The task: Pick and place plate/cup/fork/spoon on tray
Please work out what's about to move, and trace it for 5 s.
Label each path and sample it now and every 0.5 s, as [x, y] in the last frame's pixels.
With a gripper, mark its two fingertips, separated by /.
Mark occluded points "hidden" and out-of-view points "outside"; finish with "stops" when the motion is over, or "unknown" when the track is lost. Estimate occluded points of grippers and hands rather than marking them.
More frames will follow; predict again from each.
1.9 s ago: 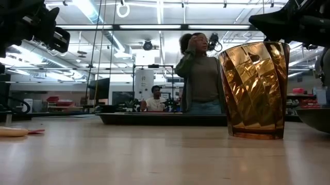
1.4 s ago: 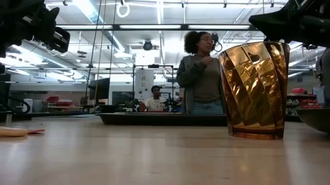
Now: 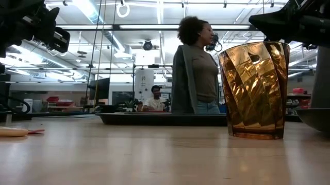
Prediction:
robot's left gripper: [58, 11]/[44, 1] [58, 11]/[44, 1] outside [81, 11]/[75, 1] [93, 25]/[89, 16] [111, 27]/[109, 18] [141, 39]/[142, 27] [175, 37]/[178, 23] [198, 51]/[207, 31] [206, 51]/[218, 37] [211, 45]/[227, 29]
robot's right gripper: [250, 19]/[249, 20] [250, 19]/[249, 20] [251, 10]/[251, 11] [253, 8]/[252, 9] [245, 20]/[245, 21] [243, 29]/[242, 29] [243, 29]/[243, 30] [243, 33]/[243, 33] [245, 32]/[244, 33] [248, 35]/[248, 36] [248, 35]/[248, 35]

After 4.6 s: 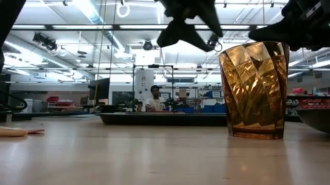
robot's left gripper: [208, 51]/[220, 37] [214, 41]/[231, 25] [230, 23]/[246, 5] outside outside [226, 30]/[243, 17] [214, 46]/[238, 31] [213, 58]/[237, 45] [213, 67]/[232, 59] [214, 69]/[228, 64] [217, 72]/[224, 69]

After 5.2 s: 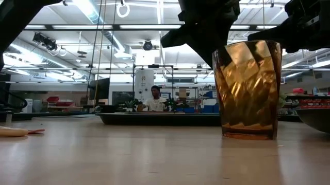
amber faceted cup: [247, 89] [241, 89] [207, 68] [178, 81] [157, 87] [151, 95] [150, 101] [146, 101] [142, 102] stops
robot's left gripper: [218, 71]/[223, 70] [217, 71]/[218, 71] [195, 57]/[196, 56] [175, 67]/[176, 67] [149, 78]/[150, 78] [155, 83]/[156, 82] [145, 90]/[145, 90] [138, 93]/[139, 92] [137, 93]/[137, 93] [135, 93]/[138, 93] [135, 84]/[139, 84]

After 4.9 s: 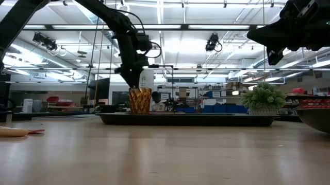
robot's left gripper: [134, 88]/[138, 88] [130, 70]/[134, 66] [108, 66]/[112, 63] [73, 84]/[79, 85] [58, 84]/[69, 84] [163, 60]/[176, 47] [202, 34]/[211, 23] [203, 27]/[210, 16] [205, 20]/[212, 4] [198, 15]/outside [196, 10]/outside
robot's right gripper: [247, 35]/[247, 35] [248, 34]/[247, 35] [248, 34]/[247, 35] [250, 29]/[249, 29] [251, 28]/[250, 28] [254, 34]/[253, 34] [243, 41]/[242, 42] [264, 82]/[263, 83] [319, 101]/[311, 104] [323, 105]/[314, 107] outside/[329, 113]

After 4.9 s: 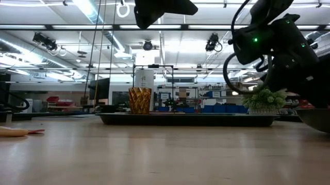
amber faceted cup: [140, 102] [140, 102] [140, 102] [140, 102] [140, 102] [140, 102] [140, 102] [140, 102] [140, 102] [140, 101] [160, 93]
robot's left gripper: [196, 10]/outside [196, 10]/outside [196, 12]/outside [155, 75]/[160, 74] [133, 55]/[138, 54] [122, 74]/[129, 73] [126, 87]/[133, 86] [128, 89]/[135, 88] [132, 93]/[135, 92] [133, 92]/[134, 92] [141, 88]/[142, 88]
robot's right gripper: outside/[327, 111] outside outside outside [286, 89]/[280, 90] [247, 62]/[243, 65] [244, 65]/[239, 67] [242, 63]/[238, 66] [242, 62]/[237, 65] [242, 62]/[237, 65] [248, 52]/[243, 56]

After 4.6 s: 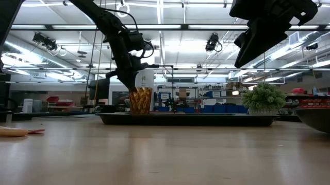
amber faceted cup: [140, 101] [165, 91] [190, 81] [203, 86] [202, 95] [200, 101] [202, 102] stops
robot's left gripper: [133, 92]/[134, 92] [146, 84]/[147, 83] [177, 70]/[178, 70] [197, 80]/[198, 80] [194, 84]/[195, 83] [192, 92]/[193, 92] [193, 92]/[194, 91] [192, 92]/[196, 91] [190, 81]/[193, 80] [185, 100]/[187, 100] [192, 103]/[194, 103]
robot's right gripper: [242, 62]/[237, 65] [248, 49]/[244, 53] [250, 47]/[246, 51] [250, 42]/[245, 47] [246, 39]/[242, 43] [245, 34]/[241, 39] [245, 34]/[241, 39] [245, 34]/[241, 39] [245, 33]/[241, 38] [243, 30]/[239, 35] [243, 31]/[239, 36]

